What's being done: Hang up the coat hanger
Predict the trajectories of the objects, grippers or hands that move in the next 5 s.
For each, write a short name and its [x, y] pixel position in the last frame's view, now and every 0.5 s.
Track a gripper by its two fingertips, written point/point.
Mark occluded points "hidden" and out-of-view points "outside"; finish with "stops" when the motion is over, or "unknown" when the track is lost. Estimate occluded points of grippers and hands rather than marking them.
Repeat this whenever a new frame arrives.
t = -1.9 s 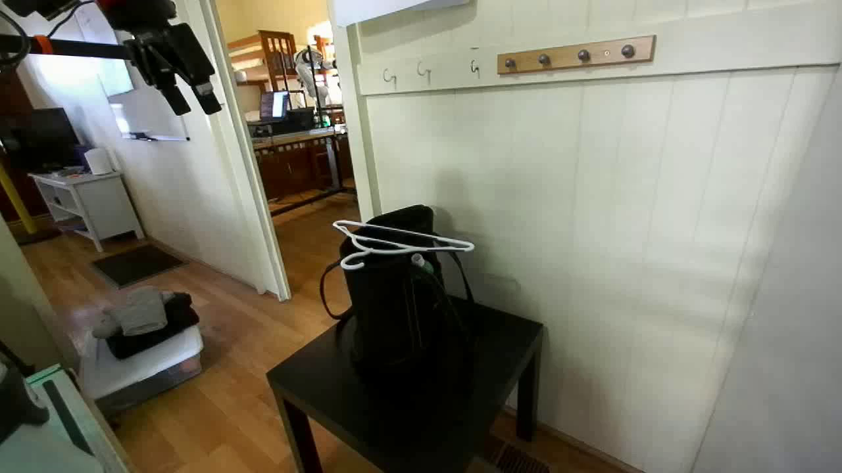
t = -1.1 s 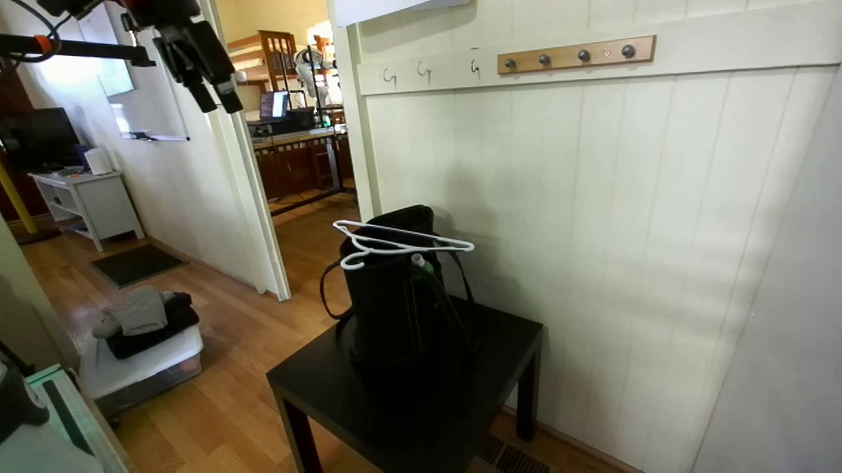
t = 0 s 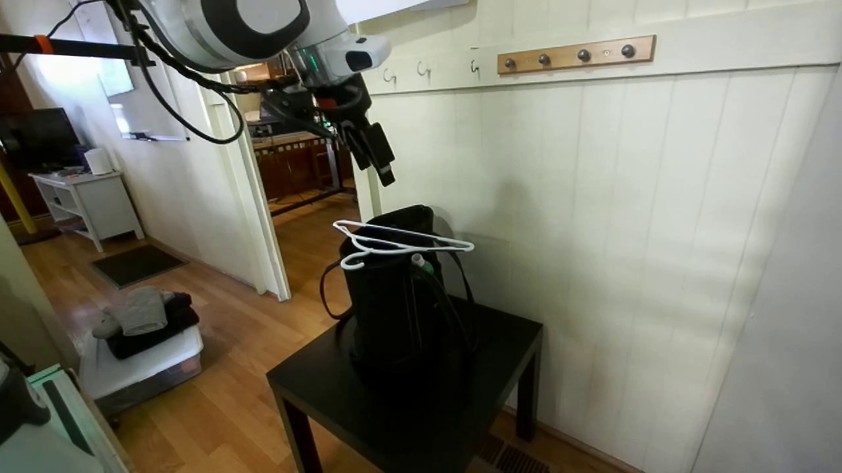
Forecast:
gripper: [389, 183]/[366, 169] [392, 183]/[370, 169] [386, 198]/[362, 183] [382, 217]/[358, 202] [410, 229]/[388, 212] [438, 243]/[417, 225] [453, 252]/[433, 234] [462, 252]/[444, 232] [467, 250]/[449, 230] [462, 256]/[445, 237] [455, 258]/[438, 239]

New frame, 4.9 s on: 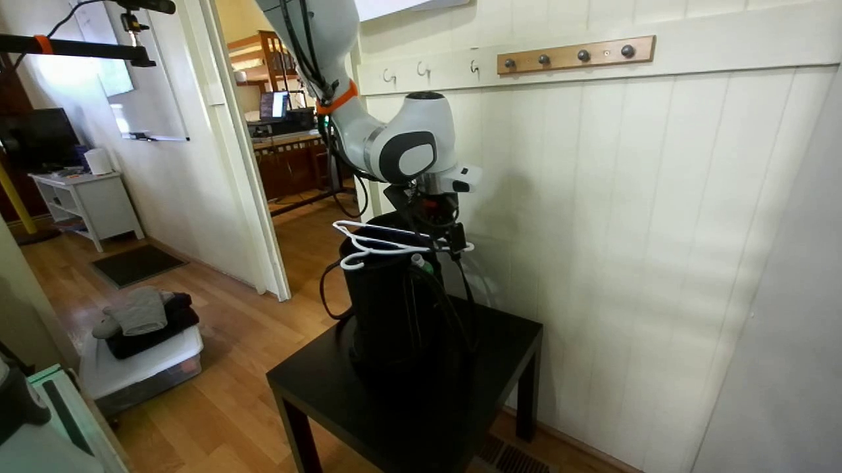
gripper: [456, 257]/[439, 239] [451, 253]/[433, 235] [430, 231]/[409, 216] [418, 225]/[396, 211] [413, 236]/[390, 223] [435, 242]/[412, 229] [462, 245]/[441, 228] [471, 246]/[456, 227] [468, 252]/[458, 231] stops

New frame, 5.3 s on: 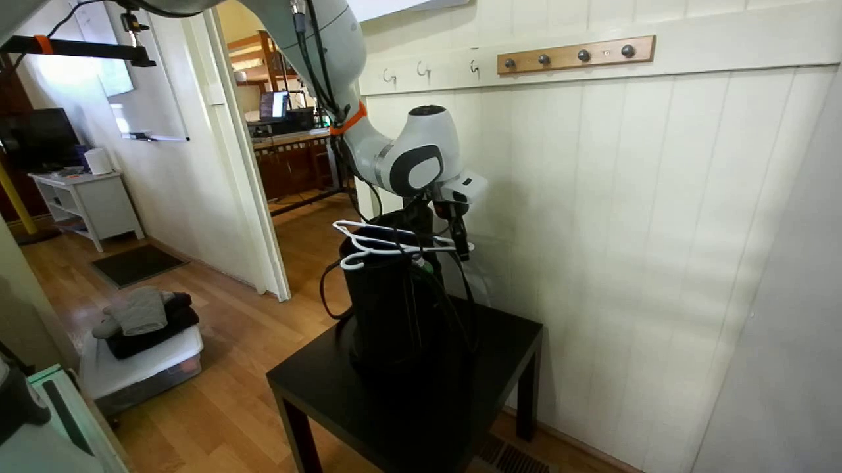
white coat hanger: [393, 243] [388, 246] [388, 244] [383, 230] [380, 227] [376, 226] [371, 222] [367, 222] [360, 227] stops
gripper: [465, 258]/[459, 238] [466, 255]/[462, 241] [468, 255]/[464, 240] [467, 251]/[465, 246] [465, 249]/[464, 247] [461, 241]/[460, 238] [459, 226]/[457, 223] [455, 217]/[453, 215] [447, 223]/[446, 221] [442, 233]/[437, 226] [438, 237]/[427, 220]

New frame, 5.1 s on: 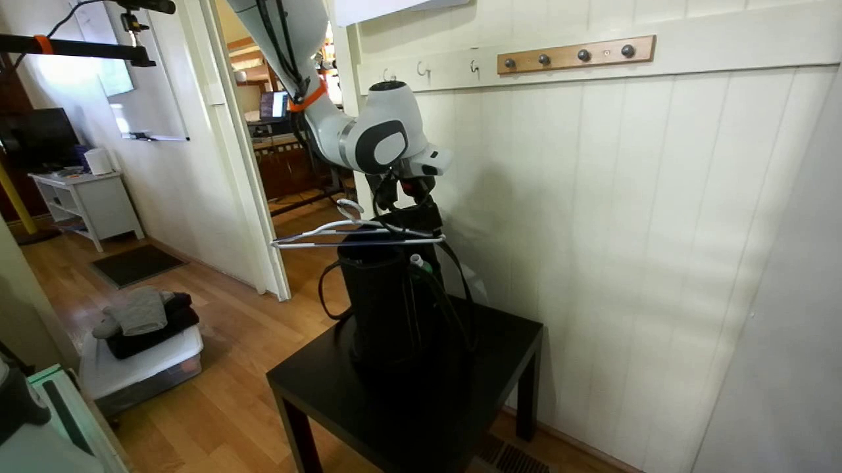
white coat hanger: [357, 230] [354, 226] [349, 225] [340, 223] [330, 213] [323, 201] [329, 195] [321, 190] [308, 185] [294, 180] [301, 166]
gripper: [437, 233]/[425, 215] [427, 220]/[414, 202] [428, 213]/[414, 194] [425, 203]/[411, 184] [426, 183]/[411, 164] [422, 177]/[405, 161] [425, 169]/[405, 160] [423, 159]/[401, 155] [419, 146]/[396, 146] [416, 132]/[392, 135] [415, 114]/[392, 119]

